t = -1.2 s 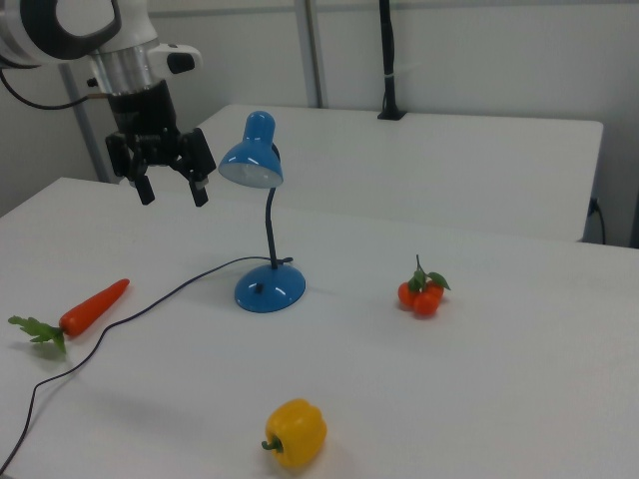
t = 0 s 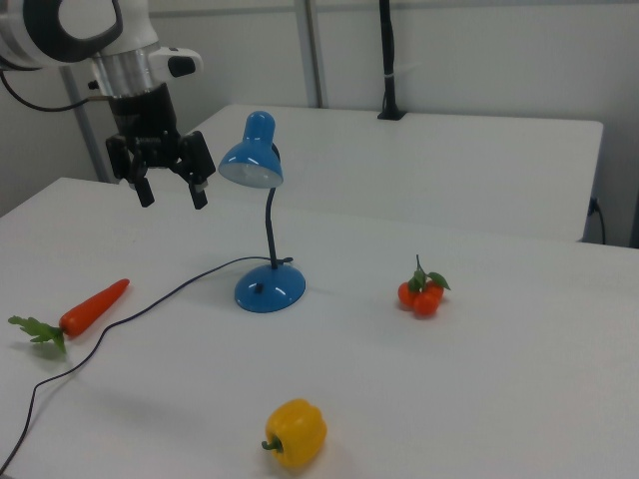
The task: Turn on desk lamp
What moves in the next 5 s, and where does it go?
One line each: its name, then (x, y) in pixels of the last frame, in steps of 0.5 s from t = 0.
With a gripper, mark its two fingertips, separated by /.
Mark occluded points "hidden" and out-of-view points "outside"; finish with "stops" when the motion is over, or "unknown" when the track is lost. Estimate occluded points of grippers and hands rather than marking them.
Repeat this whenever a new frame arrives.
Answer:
black two-finger robot gripper: (148, 206)/(200, 208) (156, 211)/(184, 215) (177, 223)/(192, 224) (197, 237)/(202, 236) (219, 257)/(223, 256) (240, 276)/(245, 275) (256, 288)/(260, 287) stops

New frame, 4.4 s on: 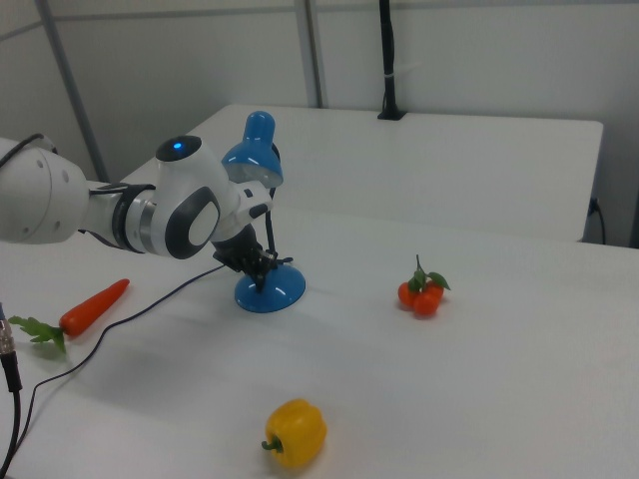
black two-finger robot gripper: (258, 287)/(262, 286) (258, 287)/(262, 286) (257, 286)/(261, 285) (255, 284)/(259, 283) (253, 281)/(257, 280) (254, 286)/(258, 285) (256, 290)/(260, 289) (256, 290)/(260, 289) (246, 291)/(250, 290) (228, 290)/(233, 289) (184, 257)/(204, 259)

